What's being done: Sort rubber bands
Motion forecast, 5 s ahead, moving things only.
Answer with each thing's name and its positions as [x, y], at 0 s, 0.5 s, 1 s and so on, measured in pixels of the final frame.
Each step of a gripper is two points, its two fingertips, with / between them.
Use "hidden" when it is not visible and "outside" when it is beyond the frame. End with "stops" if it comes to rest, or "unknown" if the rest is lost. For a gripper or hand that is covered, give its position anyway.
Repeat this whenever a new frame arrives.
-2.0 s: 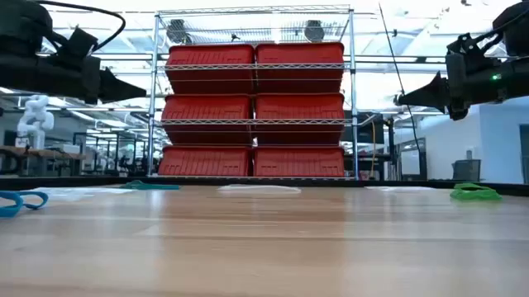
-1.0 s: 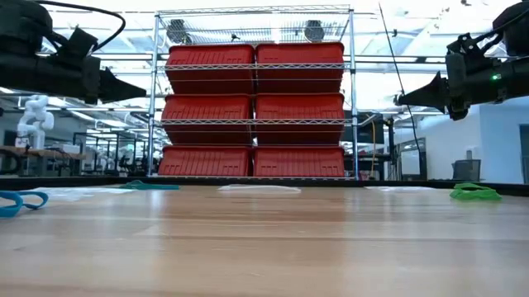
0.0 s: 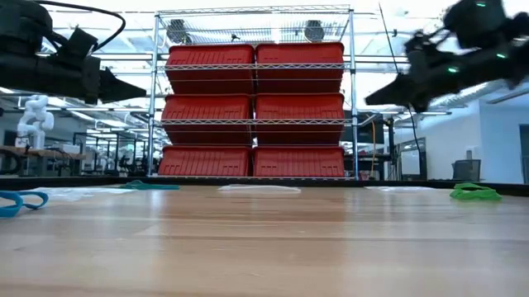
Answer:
clear zip bag: [260, 189] [260, 189] [260, 189] [260, 189] [269, 178] [257, 133] [242, 117] stops
robot's left gripper: [146, 97]/[147, 97] [147, 95]/[147, 95] [147, 92]/[147, 92] [147, 97]/[147, 97] [147, 97]/[147, 97] [150, 84]/[150, 83] [174, 77]/[171, 73] [211, 74]/[208, 70] [211, 75]/[210, 75] stops
robot's right gripper: [363, 102]/[364, 103] [296, 150]/[299, 149] [261, 181]/[264, 177] [262, 191]/[266, 183] [273, 180]/[273, 180] [264, 94]/[264, 94] [251, 76]/[251, 76] [251, 77]/[251, 77] [252, 77]/[252, 78] [217, 58]/[221, 63] [212, 60]/[213, 63]

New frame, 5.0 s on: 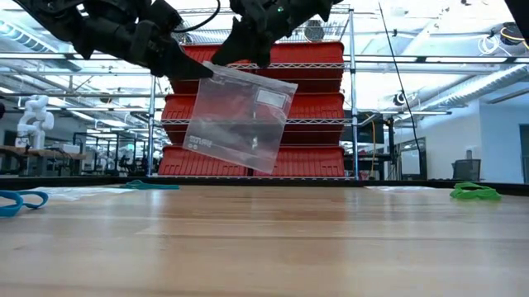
clear zip bag: [241, 116] [239, 118] [227, 122] [230, 121] [231, 109] [231, 91] [242, 104] [241, 109] [240, 116] [235, 116] [223, 112]
robot's left gripper: [211, 75]/[211, 75] [211, 74]/[211, 74] [211, 76]/[211, 76] [212, 74]/[212, 74] [214, 69]/[214, 69] [214, 69]/[214, 69] [214, 70]/[214, 70] [214, 70]/[214, 70] [217, 74]/[217, 74] [220, 72]/[220, 72] [221, 68]/[221, 68]
robot's right gripper: [212, 61]/[213, 63] [212, 70]/[213, 71] [228, 87]/[228, 88] [264, 97]/[264, 97] [295, 107]/[295, 108] [266, 70]/[268, 71] [300, 39]/[303, 42] [250, 62]/[251, 62] [241, 71]/[241, 71] [242, 90]/[242, 90] [230, 92]/[233, 94]

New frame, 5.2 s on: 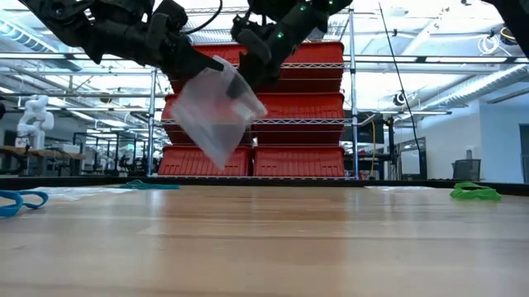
clear zip bag: [218, 111] [211, 107] [204, 104] [213, 106] [233, 112] [253, 118] stops
green rubber band: [473, 188] [473, 188] [473, 188] [473, 188] [473, 188] [473, 188] [473, 188] [473, 189] [457, 175] [407, 119] [326, 68]
green rubber band: [474, 193] [474, 193] [474, 193] [474, 193] [474, 193] [474, 193] [474, 193] [474, 193] [466, 187] [426, 190] [402, 194]
robot's left gripper: [221, 68]/[221, 68] [222, 67]/[222, 67] [223, 62]/[223, 62] [223, 65]/[223, 65] [229, 79]/[229, 79] [229, 75]/[229, 75] stops
robot's right gripper: [226, 93]/[230, 96] [217, 93]/[217, 93] [213, 99]/[216, 101] [234, 82]/[240, 90] [310, 55]/[313, 66] [432, 156]/[439, 155] [461, 179]/[466, 174] [465, 185]/[466, 183] [460, 172]/[460, 172] [395, 97]/[395, 97] [314, 45]/[314, 45]

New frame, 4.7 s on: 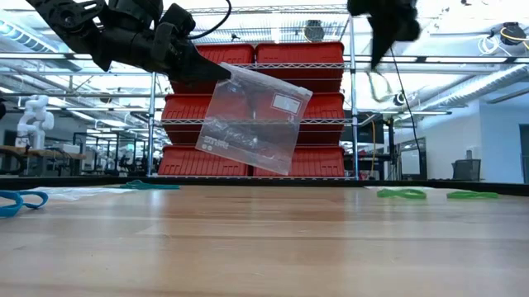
clear zip bag: [254, 118] [255, 116] [255, 115] [255, 114] [255, 113] [256, 111] [257, 110] [257, 110] [257, 111] [264, 89] [264, 89]
green rubber band: [379, 86] [290, 57] [279, 69] [268, 82] [264, 86] [265, 85] [266, 84] [266, 84] [266, 84] [271, 62] [271, 64]
green rubber band: [402, 194] [402, 194] [402, 194] [402, 194] [402, 194] [402, 194] [402, 194] [402, 194] [339, 118] [308, 55] [297, 48]
robot's left gripper: [229, 75]/[229, 75] [229, 73]/[229, 73] [230, 71]/[230, 71] [230, 71]/[230, 71] [230, 71]/[230, 71] [230, 72]/[230, 72] [230, 69]/[230, 69] [230, 69]/[230, 69] [230, 69]/[230, 69] [232, 61]/[232, 61] [231, 57]/[231, 57]
robot's right gripper: [371, 68]/[371, 68] [291, 41]/[291, 41] [269, 47]/[269, 47] [263, 76]/[263, 76] [275, 59]/[278, 65] [342, 91]/[342, 96] [407, 187]/[407, 190] [397, 201]/[399, 198] [324, 117]/[324, 117] [289, 47]/[289, 47] [295, 45]/[295, 45]

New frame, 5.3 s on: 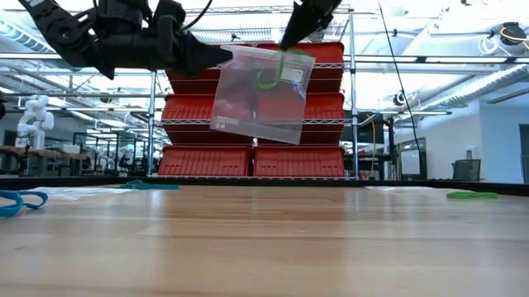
clear zip bag: [263, 94] [263, 96] [262, 97] [263, 96] [263, 96] [260, 96] [254, 98] [259, 97] [266, 95] [261, 103] [257, 112]
green rubber band: [270, 70] [271, 73] [271, 74] [271, 73] [271, 73] [269, 80] [263, 89] [265, 90] [269, 89] [264, 100] [259, 110]
green rubber band: [292, 52] [274, 45] [270, 45] [270, 48] [264, 55] [266, 67] [269, 92] [275, 100] [281, 103] [275, 114] [269, 124]
robot's left gripper: [231, 56]/[231, 56] [231, 58]/[231, 58] [232, 61]/[232, 61] [232, 59]/[232, 59] [232, 58]/[232, 58] [232, 59]/[232, 58] [233, 56]/[233, 56] [233, 56]/[233, 56] [233, 59]/[233, 59] [233, 59]/[233, 59] [230, 75]/[230, 75]
robot's right gripper: [280, 49]/[280, 49] [261, 39]/[261, 39] [259, 32]/[259, 32] [256, 30]/[256, 30] [251, 39]/[251, 39] [260, 61]/[260, 61] [258, 64]/[260, 67] [261, 52]/[263, 57] [267, 69]/[267, 69] [266, 58]/[268, 62] [314, 38]/[315, 48]

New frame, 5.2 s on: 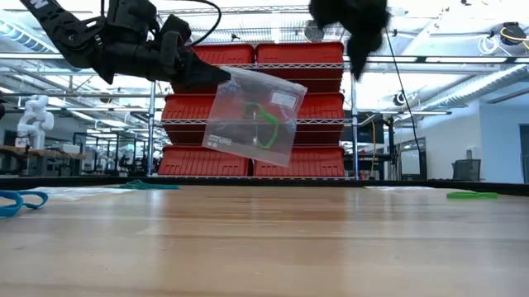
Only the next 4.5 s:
green rubber band: [257, 115] [258, 115] [258, 115] [258, 116] [259, 116] [258, 125] [256, 131] stops
green rubber band: [472, 196] [472, 196] [472, 196] [464, 194] [412, 172] [313, 102] [255, 63] stops
robot's right gripper: [358, 75]/[357, 83] [480, 181]/[469, 179] [458, 195]/[450, 185] [464, 206]/[460, 203] [366, 156]/[366, 156] [273, 57]/[273, 57] [246, 50]/[246, 50] [251, 52]/[251, 52] [249, 43]/[249, 43] [248, 39]/[248, 39]

